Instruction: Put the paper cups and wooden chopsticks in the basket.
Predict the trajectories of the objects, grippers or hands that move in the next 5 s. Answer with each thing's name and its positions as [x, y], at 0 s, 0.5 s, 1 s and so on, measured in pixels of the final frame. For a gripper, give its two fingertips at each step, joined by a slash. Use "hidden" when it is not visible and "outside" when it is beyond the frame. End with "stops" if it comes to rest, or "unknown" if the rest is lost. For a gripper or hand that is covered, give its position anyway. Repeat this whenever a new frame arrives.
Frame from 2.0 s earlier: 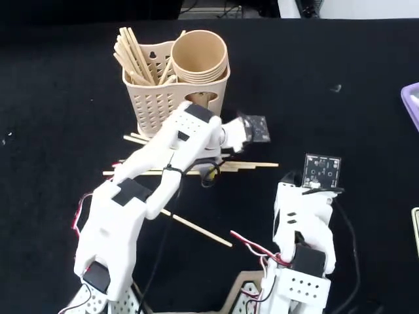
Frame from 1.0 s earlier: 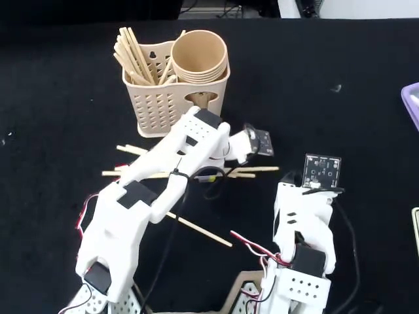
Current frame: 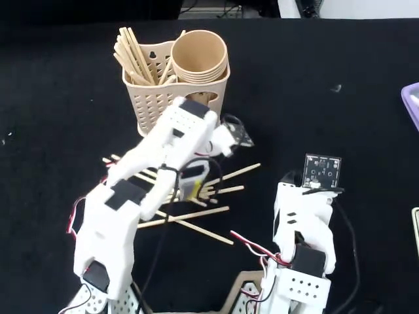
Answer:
wooden chopstick: [155, 182] [157, 175] [160, 173] [166, 176] [166, 178] [165, 180] [160, 184] [154, 186] stops
wooden chopstick: [157, 200] [156, 198] [156, 197] [156, 196] [156, 196] [156, 195] [151, 192] [146, 189] stops
wooden chopstick: [186, 198] [186, 198] [186, 199] [185, 198] [185, 198] [185, 197] [184, 197] [185, 193] [184, 189] [179, 197] [177, 192]
wooden chopstick: [168, 220] [167, 209] [166, 207] [166, 205] [166, 204] [166, 204] [166, 204] [169, 200] [170, 199] [166, 208] [162, 199]
wooden chopstick: [164, 179] [172, 161] [176, 152] stops
left gripper: [185, 175]/[194, 198] [178, 166]/[192, 186] [180, 168]/[192, 184] [182, 168]/[192, 179] [186, 172]/[196, 186] [189, 177]/[199, 193] [190, 180]/[199, 197] [190, 180]/[200, 199] [190, 180]/[198, 195] [187, 181]/[198, 205] [187, 181]/[196, 196]
right gripper: [289, 174]/[296, 172] [289, 174]/[296, 172] [289, 174]/[296, 172] [290, 174]/[297, 172] [297, 175]/[304, 173] [303, 175]/[310, 174] stops

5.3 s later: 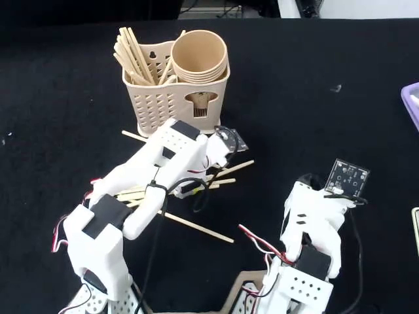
wooden chopstick: [200, 182] [200, 160] [190, 128] [181, 73] [148, 26] [138, 12] [133, 16] [128, 33] [133, 39] [160, 54] [160, 62]
left gripper: [187, 181]/[194, 190] [182, 164]/[187, 171] [177, 133]/[184, 138] [172, 81]/[181, 80] [143, 19]/[154, 18] [135, 0]/[146, 0] [130, 4]/[141, 4] [123, 20]/[132, 20] [129, 33]/[138, 32] [131, 37]/[151, 31] [137, 60]/[176, 65]

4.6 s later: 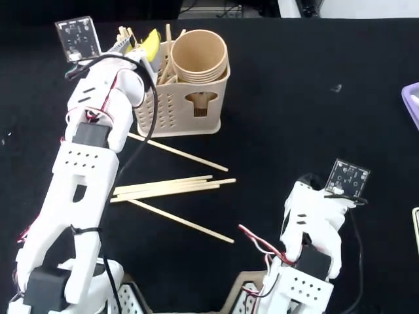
wooden chopstick: [169, 58] [158, 63] [149, 74] stops
wooden chopstick: [154, 184] [154, 184] [154, 184] [154, 184] [154, 185] [151, 187] [151, 187] [156, 189] [161, 192] [166, 194] [162, 184]
wooden chopstick: [148, 189] [148, 189] [148, 189] [148, 189] [148, 189] [153, 189] [148, 191] [149, 194] [152, 197] [154, 200] [147, 191]
wooden chopstick: [176, 188] [176, 188] [176, 188] [176, 188] [176, 188] [177, 188] [169, 185] [171, 189] [177, 196] [183, 203] [183, 203]
wooden chopstick: [159, 194] [159, 194] [159, 194] [159, 194] [159, 194] [160, 194] [157, 192] [160, 195] [165, 200] [170, 205] [170, 205]
wooden chopstick: [176, 218] [176, 218] [176, 218] [176, 218] [176, 218] [177, 218] [189, 214] stops
left gripper: [131, 37]/[155, 29] [139, 65]/[181, 74] [177, 164]/[196, 184] [174, 173]/[189, 190] [172, 176]/[185, 194] [174, 178]/[186, 194] [175, 175]/[184, 186] [176, 177]/[185, 187] [177, 180]/[186, 191] [178, 183]/[187, 194] [177, 172]/[184, 181]

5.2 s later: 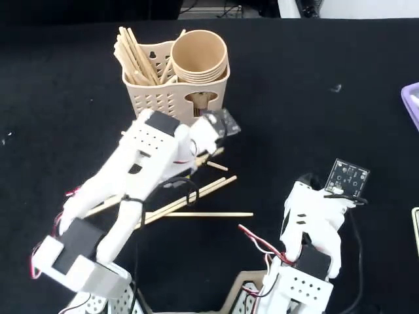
wooden chopstick: [160, 180] [155, 98] [149, 24] [138, 12] [150, 35] [162, 56] stops
wooden chopstick: [145, 188] [149, 105] [152, 29] [142, 20] [154, 44] [166, 56] stops
left gripper: [177, 167]/[183, 175] [162, 85]/[172, 88] [144, 10]/[157, 10] [131, 3]/[145, 3] [136, 14]/[162, 12] [118, 31]/[150, 29] [90, 124]/[125, 126] [90, 171]/[120, 171] [71, 171]/[98, 165] [65, 174]/[90, 166] [60, 177]/[84, 166]
right gripper: [304, 175]/[312, 175] [304, 175]/[312, 175] [304, 175]/[312, 175] [304, 175]/[312, 175] [304, 175]/[312, 175] [304, 175]/[312, 175] [304, 175]/[312, 175] [291, 174]/[299, 172] [263, 166]/[285, 158] [215, 196]/[231, 176] [178, 219]/[187, 192]

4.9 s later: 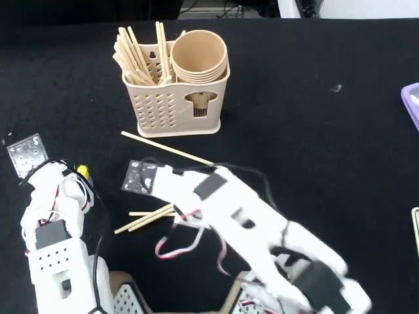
wooden chopstick: [183, 203] [184, 207] [185, 198] [181, 151] [164, 69] [173, 76] [200, 144] [240, 201] [242, 203] [244, 204] [246, 205]
wooden chopstick: [170, 205] [170, 207] [171, 198] [178, 153] [164, 76] [177, 85] [207, 150] [252, 208] [257, 209] [262, 210] [266, 212]
right gripper: [177, 220]/[187, 191] [181, 215]/[186, 198] [183, 202]/[185, 195] [179, 155]/[183, 148] [159, 70]/[168, 66] [172, 81]/[181, 77] [207, 155]/[214, 150] [246, 209]/[251, 203] [241, 210]/[249, 198] [235, 210]/[247, 193] [231, 210]/[244, 190]

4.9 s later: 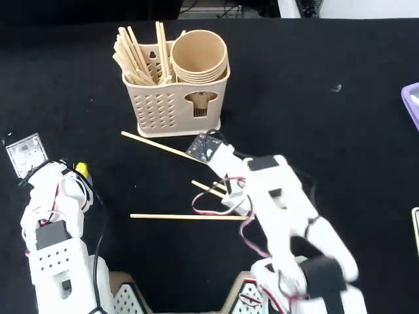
wooden chopstick: [246, 205] [244, 207] [244, 207] [242, 210] [252, 193] [214, 109] [158, 34] [144, 26] [151, 47] [156, 54] [156, 54]
wooden chopstick: [266, 211] [264, 213] [264, 213] [263, 216] [271, 203] [225, 126] [164, 50] [151, 37] [162, 54] [173, 56] [173, 56]
right gripper: [231, 211]/[245, 189] [231, 206]/[240, 193] [230, 203]/[237, 196] [229, 205]/[235, 198] [238, 185]/[244, 178] [206, 110]/[219, 102] [150, 35]/[166, 27] [129, 10]/[153, 2] [129, 14]/[164, 5] [169, 93]/[211, 62] [190, 180]/[210, 156]

